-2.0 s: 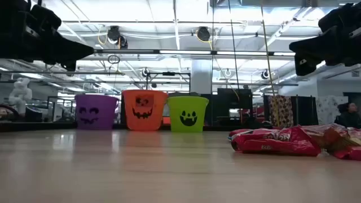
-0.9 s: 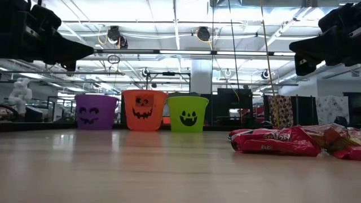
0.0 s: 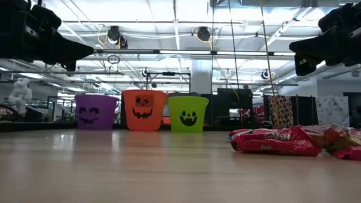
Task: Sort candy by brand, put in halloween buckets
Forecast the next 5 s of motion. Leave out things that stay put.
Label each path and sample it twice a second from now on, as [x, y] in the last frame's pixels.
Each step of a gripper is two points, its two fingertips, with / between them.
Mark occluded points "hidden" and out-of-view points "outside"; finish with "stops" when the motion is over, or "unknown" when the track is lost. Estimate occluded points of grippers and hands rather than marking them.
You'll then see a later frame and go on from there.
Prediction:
robot's left gripper: [93, 53]/[92, 52] [93, 53]/[92, 52] [93, 53]/[92, 52] [93, 53]/[92, 52] [93, 53]/[92, 52] [93, 53]/[92, 52] [93, 51]/[93, 50] outside outside [150, 13]/[149, 12] [162, 15]/[162, 13]
robot's right gripper: [290, 47]/[290, 47] [290, 47]/[290, 47] [290, 47]/[290, 47] [290, 47]/[290, 47] [290, 47]/[290, 47] [290, 47]/[290, 47] [290, 47]/[290, 47] [287, 49]/[287, 49] [285, 50]/[285, 50] [285, 53]/[285, 53] outside

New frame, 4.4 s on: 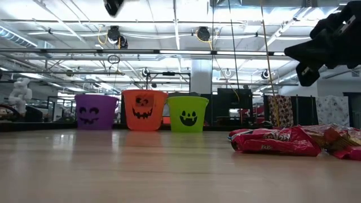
robot's left gripper: outside [161, 16]/[161, 15] [165, 12]/[164, 10] [156, 33]/[155, 32] [156, 33]/[156, 33] [155, 35]/[155, 35] [155, 36]/[154, 35] [155, 37]/[155, 36] stops
robot's right gripper: [285, 52]/[285, 52] outside [270, 8]/[270, 8] [245, 53]/[245, 53] [235, 60]/[235, 60] [282, 54]/[279, 59] [325, 109]/[311, 119] [311, 135]/[301, 140] [297, 128]/[293, 131] [271, 100]/[271, 100] outside

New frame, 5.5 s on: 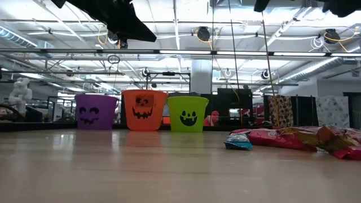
robot's left gripper: [155, 39]/[155, 39] [155, 39]/[155, 39] [155, 39]/[155, 39] [155, 39]/[155, 39] [157, 37]/[157, 36] [160, 33]/[160, 32] [160, 37]/[161, 36] [160, 36]/[161, 35] [177, 58]/[177, 57] [186, 84]/[186, 83] [207, 90]/[207, 90]
robot's right gripper: outside outside outside outside outside [210, 52]/[210, 52] [193, 84]/[196, 84] [219, 38]/[221, 43] [242, 76]/[239, 79] [257, 106]/[253, 107] [251, 101]/[250, 103]

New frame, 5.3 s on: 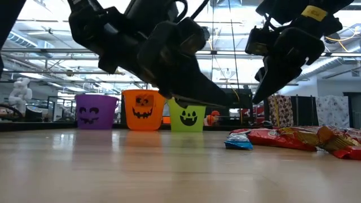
blue and white candy bar: [239, 142] [239, 142] [244, 142] [248, 142] [245, 142] [227, 143] [223, 142] [220, 142] [212, 141] [187, 136] [186, 134]
red candy pack: [279, 139] [279, 139] [279, 139] [281, 139] [284, 138] [274, 137] stops
robot's left gripper: [231, 104]/[231, 103] [216, 127]/[220, 126] [224, 144]/[236, 147] [207, 130]/[217, 135] [213, 142]/[220, 144] [190, 144]/[193, 148] [170, 130]/[174, 131] [198, 131]/[206, 131] [179, 131]/[186, 139] [157, 100]/[156, 109] [173, 128]/[167, 133]
robot's right gripper: [256, 100]/[254, 102] [259, 102]/[257, 104] [259, 102]/[258, 104] [261, 100]/[258, 103] [256, 136]/[252, 137] [239, 138]/[236, 139] [239, 133]/[236, 135] [243, 133]/[238, 136] [235, 140]/[230, 142] [240, 115]/[235, 119] [218, 113]/[217, 113]

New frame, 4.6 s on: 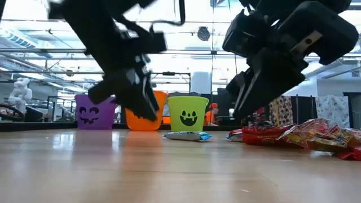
blue and white candy bar: [187, 136] [186, 133] [189, 135] [192, 136] [199, 137] [207, 137] [210, 137] [210, 137] [211, 129] [213, 86] [215, 43]
gold and red candy pack: [314, 136] [314, 136] [314, 136] [314, 136] [314, 136] [314, 136] [311, 138] [307, 142] [303, 142] stops
robot's left gripper: [158, 112]/[154, 121] [170, 133]/[164, 136] [173, 121]/[168, 123] [170, 135]/[164, 137] [177, 142]/[174, 143] [181, 138]/[181, 138] [179, 127]/[179, 127] [177, 136]/[176, 136] [176, 132]/[175, 132] [176, 53]/[177, 52] [172, 34]/[175, 26]
robot's right gripper: [241, 112]/[236, 115] [217, 114]/[216, 114] [222, 127]/[221, 126] [222, 126]/[221, 126] [222, 127]/[221, 126] [222, 114]/[220, 114] [235, 133]/[231, 131] [237, 143]/[234, 140] [237, 141]/[237, 141] [222, 78]/[222, 78] [231, 33]/[231, 33]

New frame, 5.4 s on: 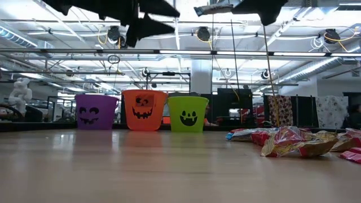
robot's left gripper: [175, 27]/[179, 12] [182, 22]/[185, 7] [192, 14]/outside [192, 12]/[192, 3] [192, 11]/[192, 5] [193, 10]/outside [196, 2]/[196, 1] outside outside outside outside
robot's right gripper: [234, 12]/[234, 12] [231, 11]/[231, 11] [230, 11]/[230, 11] [230, 11]/[230, 11] [230, 11]/[230, 11] [230, 12]/[230, 12] [230, 13]/[230, 13] [229, 13]/[231, 12] [238, 32]/[245, 29] [232, 61]/[235, 58] [229, 63]/[232, 60]

